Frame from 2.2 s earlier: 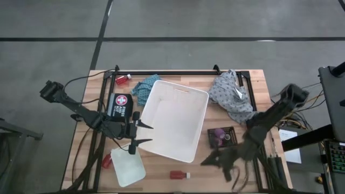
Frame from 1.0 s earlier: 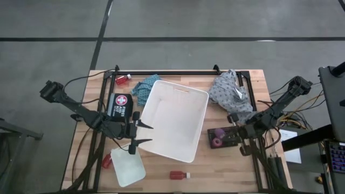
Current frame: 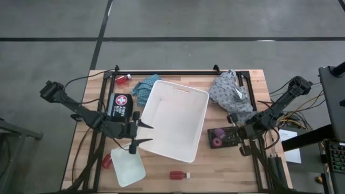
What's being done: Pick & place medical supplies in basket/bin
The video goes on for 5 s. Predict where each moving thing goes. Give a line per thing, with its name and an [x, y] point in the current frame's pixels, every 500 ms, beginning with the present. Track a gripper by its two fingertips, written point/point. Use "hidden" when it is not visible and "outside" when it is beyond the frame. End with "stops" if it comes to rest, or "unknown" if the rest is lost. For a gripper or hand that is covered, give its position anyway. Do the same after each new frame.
robot's left gripper: [154, 128]/[153, 139] [148, 124]/[149, 136] [145, 156]/[145, 169] [149, 175]/[147, 188] [153, 179]/[152, 191] [161, 178]/[161, 191] [168, 175]/[167, 188] [173, 172]/[171, 184] [174, 170]/[173, 182] [174, 169]/[173, 181] [174, 172]/[173, 180]

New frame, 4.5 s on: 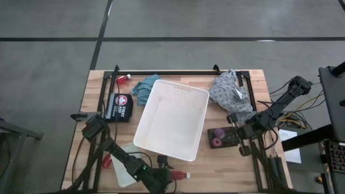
red bottle with white cap: [180, 175] [180, 176] [180, 177] [177, 178] [160, 171] [140, 167] [133, 168] [131, 170] [130, 171] stops
robot's left gripper: [174, 169]/[173, 181] [174, 172]/[173, 180] [174, 173]/[173, 181] [173, 174]/[172, 182] [156, 168]/[156, 177] [133, 165]/[135, 173] [126, 168]/[129, 176] [125, 171]/[127, 178] [124, 171]/[126, 178] [124, 170]/[127, 179] [127, 168]/[130, 178]

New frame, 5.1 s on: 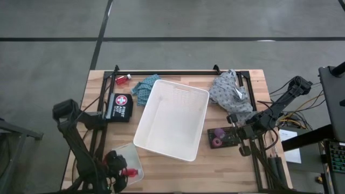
large white basket: [171, 120] [171, 120] [171, 120] [171, 120] [173, 119] [176, 119] [178, 118] stops
small white bin: [127, 165] [127, 165] [127, 165] [127, 165] [127, 165] [128, 163] [130, 161] stops
robot's left gripper: [127, 165]/[130, 175] [120, 150]/[124, 159] [110, 145]/[114, 153] [113, 142]/[117, 150] [119, 143]/[122, 148] [126, 143]/[126, 143] [131, 141]/[131, 141] [130, 138]/[131, 142] [118, 136]/[121, 142] [109, 143]/[114, 148] [106, 146]/[112, 152]

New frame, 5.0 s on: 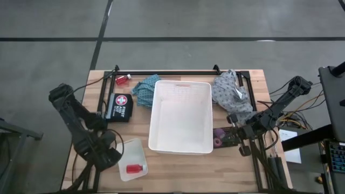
robot's left gripper: [106, 146]/[112, 152] [104, 154]/[109, 161] [105, 156]/[110, 162] [106, 151]/[111, 157] [108, 151]/[113, 157] [109, 153]/[114, 159] [110, 152]/[114, 158] [110, 153]/[113, 159] [108, 156]/[112, 161] [107, 157]/[111, 162] [113, 151]/[116, 157]

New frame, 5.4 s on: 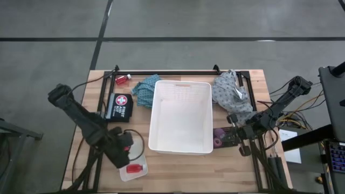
robot's left gripper: [127, 145]/[129, 152] [134, 147]/[134, 154] [133, 149]/[133, 155] [133, 148]/[133, 155] [134, 148]/[134, 158] [134, 135]/[136, 146] [140, 111]/[144, 121] [130, 105]/[136, 113] [126, 82]/[133, 88] [125, 77]/[132, 83] [122, 75]/[129, 81]

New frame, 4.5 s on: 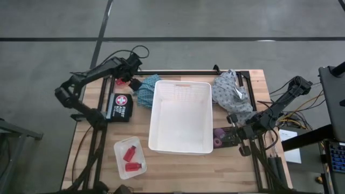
red bottle with white cap: [130, 153] [130, 153] [130, 153] [130, 153] [130, 153] [130, 153] [130, 153] [130, 153] [127, 152] [123, 153] [123, 153]

